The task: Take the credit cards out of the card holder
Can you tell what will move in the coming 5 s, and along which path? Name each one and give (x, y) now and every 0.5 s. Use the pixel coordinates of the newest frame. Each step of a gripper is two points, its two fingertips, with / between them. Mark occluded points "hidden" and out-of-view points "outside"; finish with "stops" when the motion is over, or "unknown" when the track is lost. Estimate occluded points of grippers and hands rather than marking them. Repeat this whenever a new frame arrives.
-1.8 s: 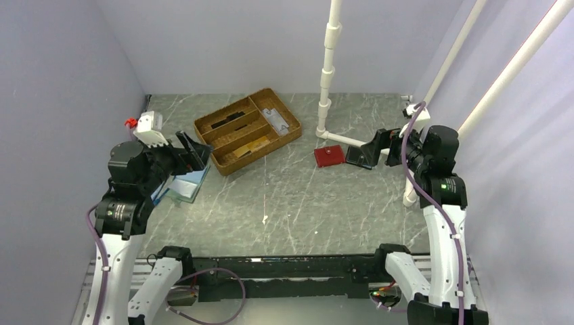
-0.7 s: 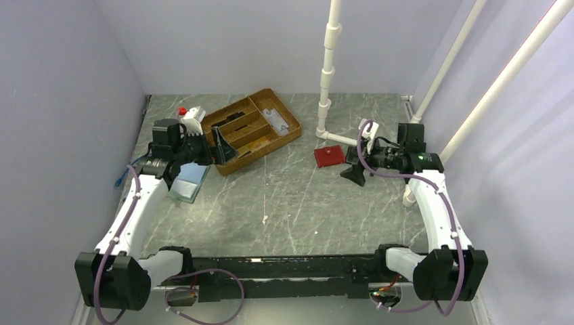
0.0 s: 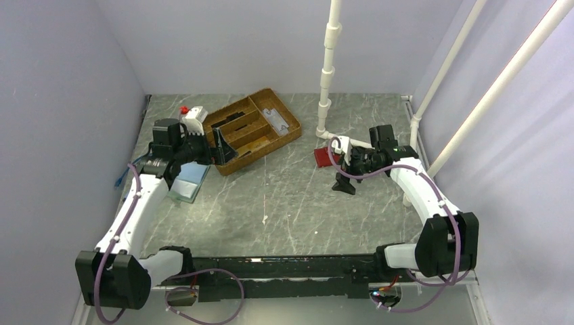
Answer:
red card holder: (329, 156) (329, 156) hidden hidden hidden hidden hidden hidden (305, 201) stops
robot's left gripper: (218, 151)/(237, 153) (216, 150)/(235, 152) (211, 154)/(230, 153) (207, 154)/(227, 151) (205, 153)/(224, 150) (207, 153)/(225, 149) (220, 153)/(232, 149) (244, 168)/(258, 168) (273, 166)/(288, 173) (280, 178)/(293, 184) (286, 187)/(298, 192)
robot's right gripper: (333, 188)/(337, 164) (336, 189)/(338, 163) (332, 182)/(329, 158) (322, 173)/(319, 157) (320, 165)/(320, 163) (316, 180)/(315, 180) (301, 216)/(298, 211) (308, 207)/(303, 188) (310, 190)/(313, 178) (312, 194)/(316, 189) (312, 193)/(313, 192)

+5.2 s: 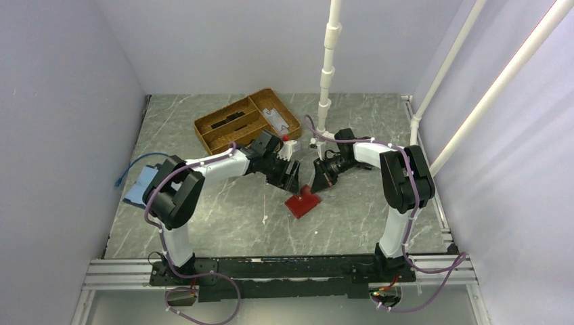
red card holder: (303, 202) (298, 200) (297, 199) (296, 198) (294, 195) (292, 191) (291, 190) (291, 191) (290, 197) (290, 204) (290, 208)
robot's left gripper: (287, 188)/(300, 194) (290, 184)/(303, 195) (286, 183)/(299, 194) (286, 186)/(298, 195) (292, 190)/(292, 190) (291, 188)/(291, 188) (288, 184)/(288, 184) (279, 174)/(279, 174) (286, 177)/(286, 177) (282, 183)/(282, 183) (279, 190)/(279, 190)
robot's right gripper: (311, 192)/(311, 192) (307, 189)/(307, 189) (307, 186)/(307, 186) (305, 186)/(305, 186) (304, 185)/(304, 185) (304, 185)/(304, 185) (304, 185)/(304, 185) (303, 187)/(303, 187) (306, 193)/(306, 193) (311, 216)/(310, 213) (309, 223)/(302, 209)

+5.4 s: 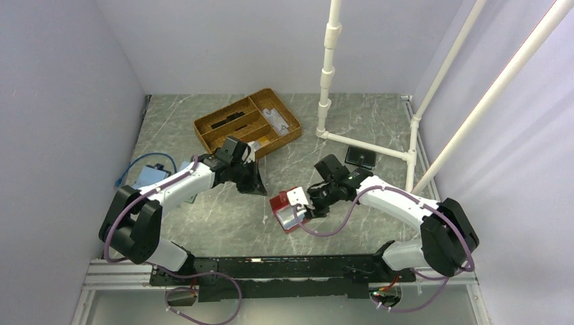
robot's left gripper: (266, 193)/(266, 193) (258, 204)/(259, 204) (258, 210)/(270, 210) (259, 202)/(275, 206) (259, 201)/(275, 207) (258, 205)/(275, 211) (266, 201)/(272, 202) (270, 204)/(270, 204) stops
robot's right gripper: (303, 219)/(299, 209) (304, 221)/(298, 206) (299, 211)/(298, 207) (292, 203)/(292, 203) (289, 197)/(289, 197) (286, 192)/(286, 192) (283, 193)/(283, 193) (288, 203)/(288, 189) (292, 203)/(293, 189) (293, 204)/(294, 192) (292, 205)/(296, 195)

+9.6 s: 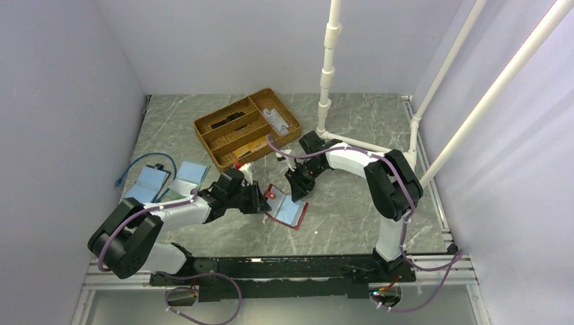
red card holder: (286, 207) (283, 212) (278, 217) (277, 219) (277, 222) (276, 225) (273, 226) (272, 222) (274, 218) stops
robot's left gripper: (268, 209)/(271, 208) (269, 210)/(275, 210) (268, 213)/(279, 212) (272, 216)/(286, 216) (275, 213)/(290, 213) (274, 213)/(287, 212) (271, 217)/(276, 217) (266, 214)/(270, 213) (274, 207)/(277, 205) (266, 202)/(277, 197) (248, 205)/(265, 201)
robot's right gripper: (293, 200)/(294, 198) (288, 204)/(289, 203) (283, 204)/(284, 203) (281, 204)/(281, 204) (278, 205)/(278, 205) (276, 204)/(276, 204) (276, 205)/(279, 205) (283, 199)/(284, 196) (285, 208)/(285, 207) (280, 208)/(280, 208) (272, 210)/(272, 210)

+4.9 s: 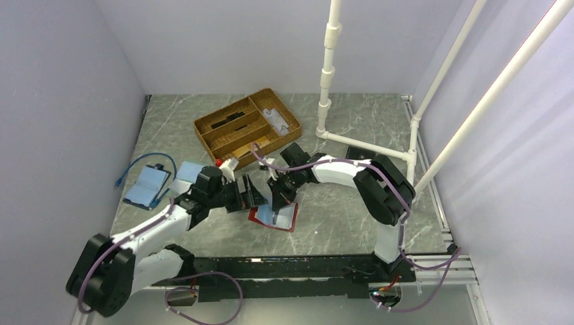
robot's left gripper: (250, 205)/(267, 201) (257, 204)/(263, 203) (269, 209)/(273, 208) (269, 211)/(275, 209) (266, 208)/(274, 206) stops
robot's right gripper: (273, 210)/(273, 210) (266, 210)/(266, 210) (269, 207)/(269, 207) (281, 195)/(281, 195) (290, 186)/(290, 183) (298, 204)/(295, 190) (301, 212)/(294, 193) stops

